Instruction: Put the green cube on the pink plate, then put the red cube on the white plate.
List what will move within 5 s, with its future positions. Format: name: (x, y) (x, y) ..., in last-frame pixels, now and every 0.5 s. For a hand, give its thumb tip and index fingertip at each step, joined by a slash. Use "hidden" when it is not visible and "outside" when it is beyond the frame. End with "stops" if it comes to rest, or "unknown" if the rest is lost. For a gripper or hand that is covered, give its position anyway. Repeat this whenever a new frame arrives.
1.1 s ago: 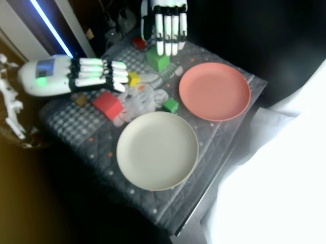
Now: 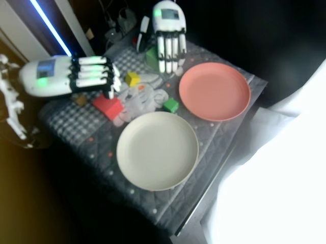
large green cube: (158, 59) (174, 49) (190, 39) (206, 59) (211, 79) (207, 84) stops
large red cube: (107, 105) (107, 105) (107, 105) (107, 105) (107, 105) (107, 105) (107, 105) (107, 105) (108, 105) (117, 105) (137, 126)
left robot hand: (101, 76)/(119, 75) (101, 77)/(120, 75) (101, 77)/(120, 75) (101, 78)/(120, 77) (101, 79)/(121, 78) (102, 79)/(121, 79) (106, 81)/(128, 79) (107, 91)/(132, 94) (106, 94)/(130, 96) (113, 94)/(136, 93) (132, 114)/(158, 112)
right robot hand: (139, 51)/(162, 72) (157, 42)/(182, 58) (175, 34)/(202, 45) (193, 52)/(219, 69) (197, 73)/(226, 92) (188, 76)/(228, 91) (166, 42)/(222, 46) (150, 30)/(199, 24) (150, 27)/(200, 25) (153, 25)/(201, 24) (155, 24)/(203, 21)

